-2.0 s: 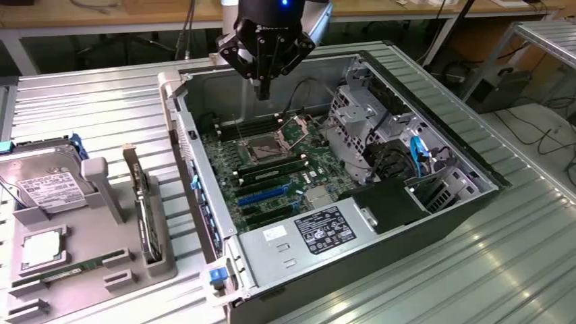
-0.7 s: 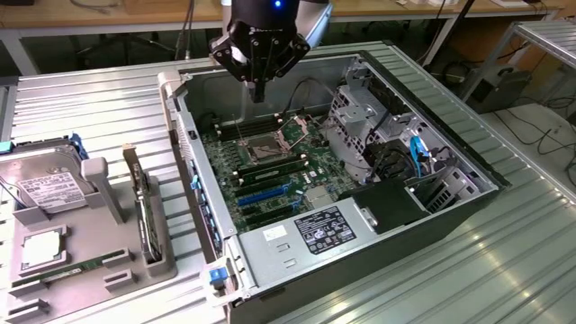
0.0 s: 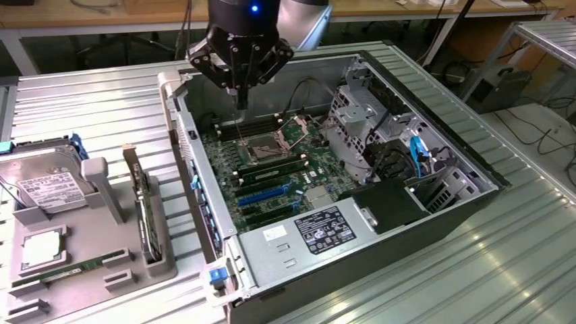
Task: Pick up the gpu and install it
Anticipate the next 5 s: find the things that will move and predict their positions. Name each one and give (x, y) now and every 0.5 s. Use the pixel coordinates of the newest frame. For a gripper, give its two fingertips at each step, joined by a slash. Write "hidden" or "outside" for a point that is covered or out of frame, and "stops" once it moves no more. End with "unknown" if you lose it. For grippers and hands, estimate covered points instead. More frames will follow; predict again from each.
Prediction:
gripper: (239, 107)/(239, 107) (224, 115)/(223, 115) (213, 123)/(213, 123) (198, 133)/(197, 133) (181, 141)/(181, 141) (162, 149)/(161, 149) (143, 157)/(142, 157) (127, 165)/(126, 165) stops

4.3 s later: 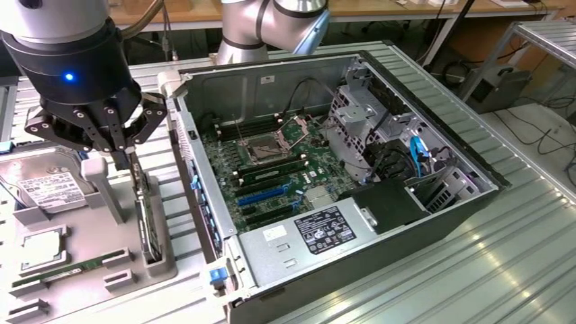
gripper: (127, 165)/(126, 165) (127, 165)/(126, 165) (127, 165)/(126, 165) (132, 164)/(121, 166) (138, 165)/(116, 169) (139, 170)/(116, 174) (139, 175)/(116, 179) (140, 181)/(119, 185) (144, 193)/(123, 198) (154, 205)/(124, 212) (155, 208)/(126, 215)

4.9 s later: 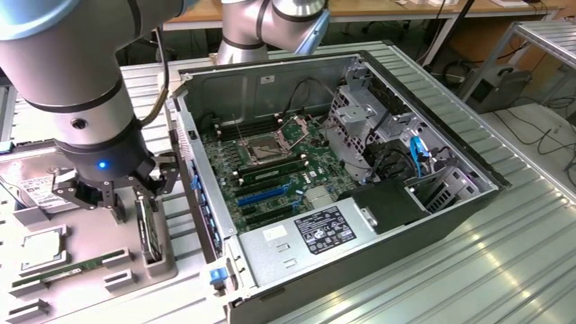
gripper: (155, 208)/(125, 215) (156, 211)/(127, 218) (157, 213)/(128, 219) (158, 213)/(130, 219) (157, 212)/(129, 218) (157, 211)/(128, 218) (157, 212)/(129, 218) (157, 213)/(129, 219) (154, 214)/(132, 219) (154, 214)/(132, 219) (149, 215)/(137, 218)

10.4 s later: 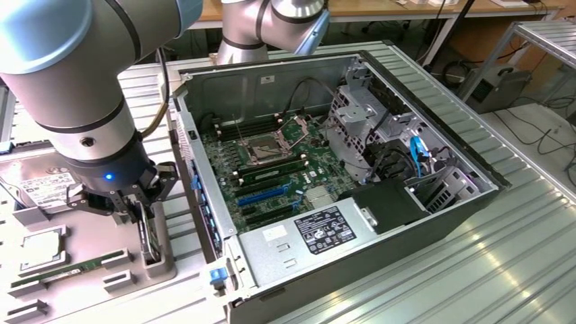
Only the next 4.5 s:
graphics card: (145, 210) (145, 208) (144, 205) (142, 201) (138, 195) (134, 188) (131, 180) (129, 170) (131, 157) (134, 144)
gripper: (148, 215)/(137, 218) (148, 214)/(136, 218) (147, 212)/(136, 216) (146, 209)/(134, 213) (144, 203)/(131, 207) (140, 196)/(128, 199) (138, 186)/(124, 190) (137, 175)/(123, 178) (138, 164)/(124, 168) (143, 152)/(128, 156)

